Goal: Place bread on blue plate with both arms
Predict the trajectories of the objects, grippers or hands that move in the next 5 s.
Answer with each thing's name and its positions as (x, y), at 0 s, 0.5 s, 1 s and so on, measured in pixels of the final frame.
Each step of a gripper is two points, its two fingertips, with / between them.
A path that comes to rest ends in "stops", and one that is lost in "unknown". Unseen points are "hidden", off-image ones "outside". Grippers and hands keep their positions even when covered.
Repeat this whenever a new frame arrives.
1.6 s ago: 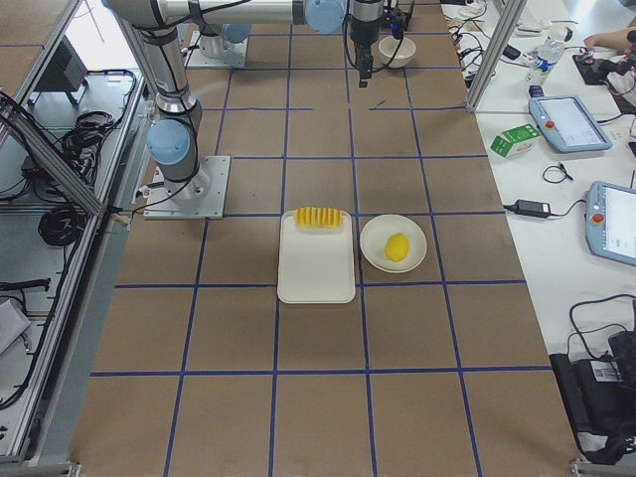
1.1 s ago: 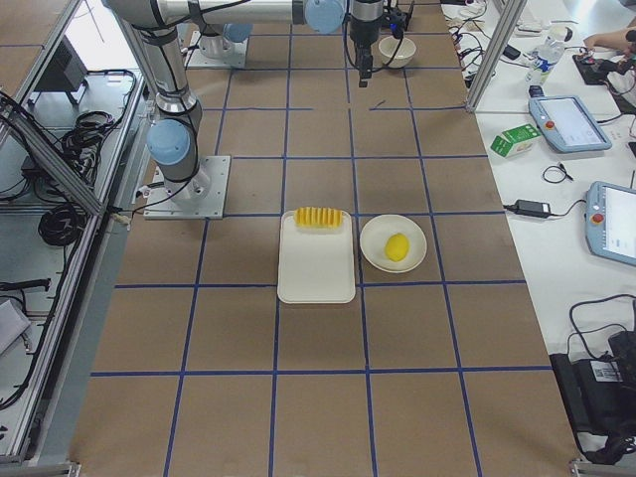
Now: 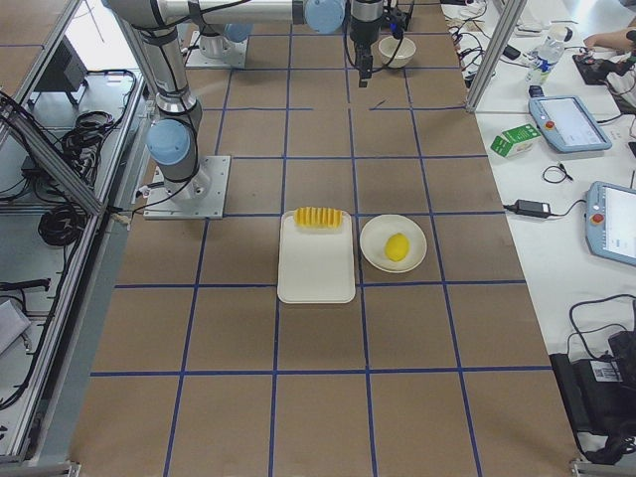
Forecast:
ridged yellow bread: (318, 218) (318, 218) (318, 218) (318, 218) (318, 218) (318, 218) (318, 218) (318, 219) (318, 219) (330, 194) (347, 161)
right gripper: (363, 87)/(364, 81) (363, 90)/(364, 83) (364, 92)/(365, 85) (361, 106)/(362, 98) (348, 153)/(349, 146) (335, 200)/(336, 193) (330, 215)/(330, 207) (327, 220)/(327, 212) (324, 225)/(324, 216) (335, 200)/(334, 192) (351, 165)/(349, 158)

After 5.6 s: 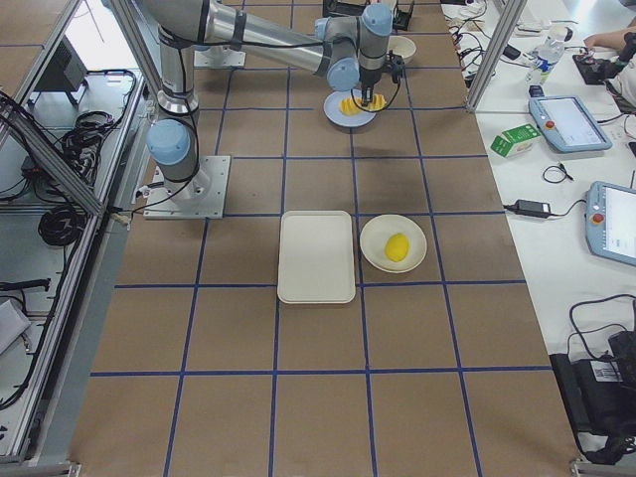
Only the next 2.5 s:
right gripper: (367, 106)/(365, 100) (362, 103)/(360, 97) (361, 101)/(360, 95) (366, 101)/(366, 93) (358, 97)/(358, 90) (344, 83)/(345, 78)

